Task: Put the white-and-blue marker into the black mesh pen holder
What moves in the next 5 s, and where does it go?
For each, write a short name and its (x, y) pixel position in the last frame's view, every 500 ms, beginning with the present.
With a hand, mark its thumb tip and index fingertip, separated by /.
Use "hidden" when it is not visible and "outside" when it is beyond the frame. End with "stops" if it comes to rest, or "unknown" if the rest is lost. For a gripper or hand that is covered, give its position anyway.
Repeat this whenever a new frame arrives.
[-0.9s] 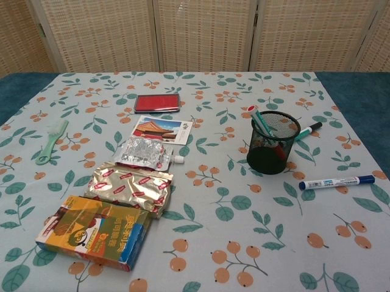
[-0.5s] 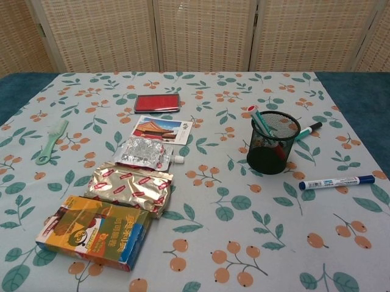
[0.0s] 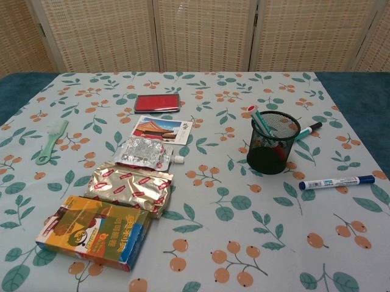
white-and-blue marker: (337, 182) (337, 182) (337, 182) (337, 182) (337, 182) (337, 182) (337, 182) (338, 182) (364, 147) (331, 104) (288, 102)
five-fingered robot hand: outside (386, 181)/(356, 152) (366, 187)/(339, 161) (346, 190)/(324, 168) (337, 192)/(318, 173) (332, 191)/(315, 176) (329, 190)/(316, 178) (326, 189)/(317, 179) (354, 152)/(345, 140) (326, 101)/(324, 84) (283, 97)/(282, 80)

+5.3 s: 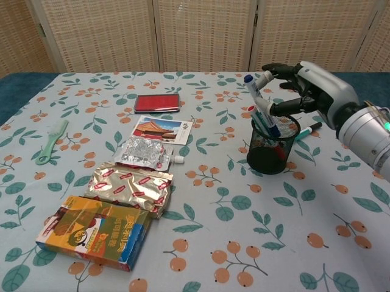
white-and-blue marker: (263, 106) (265, 133) stops
green-and-white marker with black cap: (302, 134) (302, 134) (302, 134) (302, 134) (302, 134) (302, 134) (302, 134) (300, 134) (301, 118) (297, 77) (274, 83)
five-fingered robot hand: (257, 102)/(257, 86) (299, 96)/(302, 36) (361, 106)/(345, 68) (340, 126)/(327, 104) (312, 137)/(304, 123) (296, 141)/(290, 128) (287, 144)/(283, 132) (285, 143)/(284, 133) (289, 123)/(287, 113) (288, 75)/(287, 60) (266, 76)/(267, 60)

